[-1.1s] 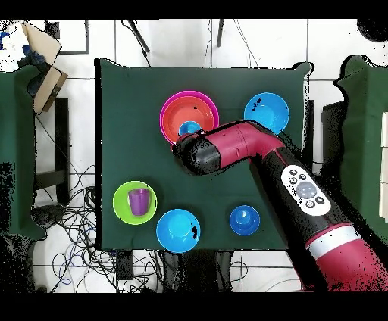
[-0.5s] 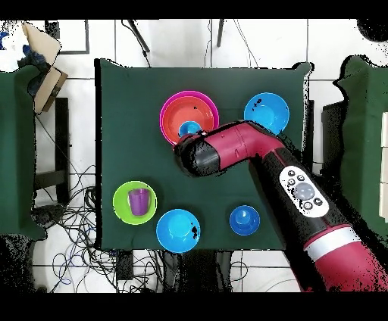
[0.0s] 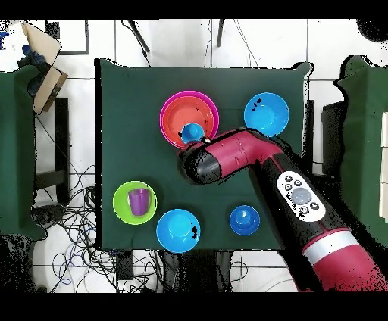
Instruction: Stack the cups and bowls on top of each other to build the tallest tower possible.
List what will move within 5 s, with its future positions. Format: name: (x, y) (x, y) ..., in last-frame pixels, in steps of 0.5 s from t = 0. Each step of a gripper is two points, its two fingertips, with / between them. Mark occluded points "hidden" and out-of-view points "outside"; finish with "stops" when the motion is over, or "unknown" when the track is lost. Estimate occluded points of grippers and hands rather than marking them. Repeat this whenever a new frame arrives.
gripper: (191, 149)/(201, 142) (187, 174)/(197, 166) (190, 189)/(200, 182) (198, 189)/(209, 183) (206, 189)/(217, 183) (219, 190)/(230, 185) (217, 193)/(227, 188) (220, 195)/(230, 190) (239, 195)/(250, 192) (254, 187)/(266, 185) (272, 179)/(284, 176)

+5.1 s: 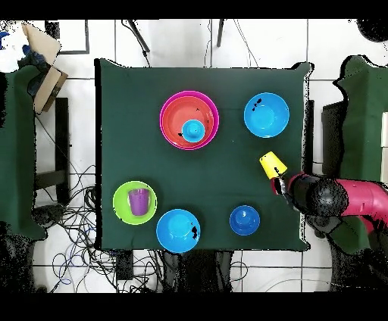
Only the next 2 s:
gripper: (273, 179)/(284, 176) (280, 176)/(292, 173) (292, 180)/(304, 178) (309, 206)/(321, 204) (306, 223)/(318, 222)

